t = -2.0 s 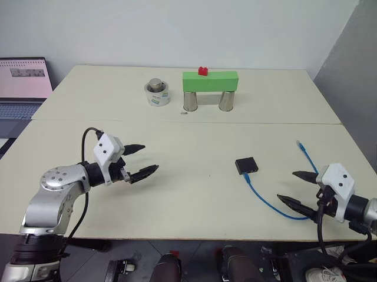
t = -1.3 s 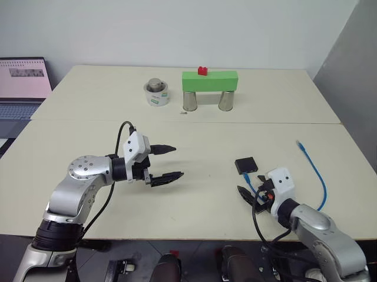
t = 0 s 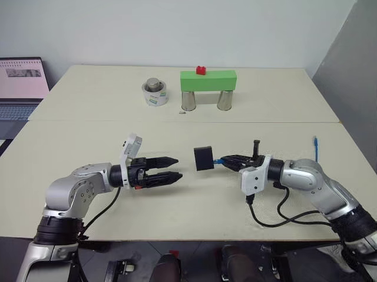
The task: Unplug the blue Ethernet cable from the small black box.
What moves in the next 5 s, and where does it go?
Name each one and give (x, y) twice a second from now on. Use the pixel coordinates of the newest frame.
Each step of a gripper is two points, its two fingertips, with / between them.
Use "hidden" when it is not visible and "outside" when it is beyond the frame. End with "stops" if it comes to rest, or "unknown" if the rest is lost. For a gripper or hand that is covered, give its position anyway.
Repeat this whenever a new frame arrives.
small black box: (204, 159) (199, 161) (194, 160) (195, 162) (198, 164) (198, 164) (198, 164) (198, 166) (198, 168) (193, 166) (194, 166)
blue Ethernet cable: (279, 167) (275, 167) (271, 166) (272, 167) (271, 169) (271, 170) (271, 171) (271, 174) (272, 175) (269, 173) (268, 173)
left gripper: (178, 161)/(183, 175) (186, 159)/(190, 170) (192, 158)/(194, 166) (197, 160)/(197, 166) (199, 161)/(199, 168) (199, 162)/(199, 169) (199, 162)/(199, 169) (199, 163)/(199, 170) (200, 165)/(199, 172) (195, 163)/(194, 170) (196, 163)/(194, 170)
right gripper: (221, 158)/(221, 162) (216, 159)/(217, 165) (211, 158)/(212, 164) (216, 158)/(215, 177) (217, 156)/(211, 174) (210, 162)/(205, 179) (207, 164)/(204, 177) (208, 168)/(208, 174) (209, 170)/(209, 175) (212, 164)/(210, 173) (210, 163)/(206, 175)

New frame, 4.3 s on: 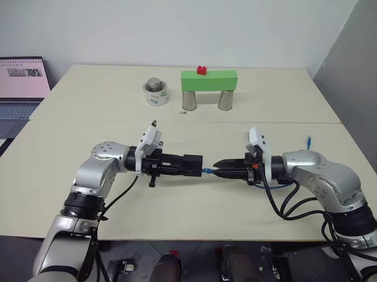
small black box: (193, 166) (194, 166) (194, 166) (195, 166) (195, 166) (195, 166) (196, 166) (192, 166) (188, 165) (184, 160) (143, 134)
blue Ethernet cable: (269, 173) (269, 173) (268, 173) (268, 174) (268, 174) (268, 174) (268, 175) (279, 171) (289, 167) (298, 164) (298, 164)
left gripper: (194, 163)/(193, 170) (195, 163)/(194, 170) (196, 163)/(194, 170) (197, 163)/(195, 170) (197, 163)/(196, 170) (197, 163)/(196, 170) (197, 163)/(196, 170) (194, 163)/(193, 170) (190, 162)/(190, 169) (185, 157)/(186, 164) (141, 131)/(146, 135)
right gripper: (213, 165)/(212, 172) (211, 163)/(208, 174) (207, 165)/(203, 177) (206, 168)/(204, 173) (206, 168)/(205, 173) (206, 168)/(205, 173) (207, 169)/(205, 173) (223, 157)/(220, 161) (240, 146)/(236, 150) (256, 130)/(245, 139) (218, 136)/(208, 156)

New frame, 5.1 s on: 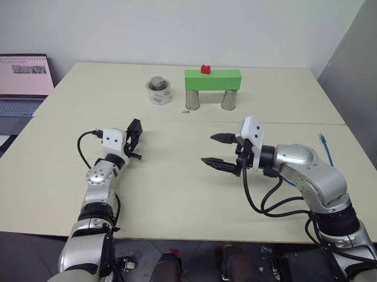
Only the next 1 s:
left gripper: (132, 126)/(138, 129) (124, 137)/(143, 143) (115, 145)/(131, 155)
right gripper: (210, 137)/(201, 159) (214, 139)/(204, 160) (264, 141)/(249, 155)

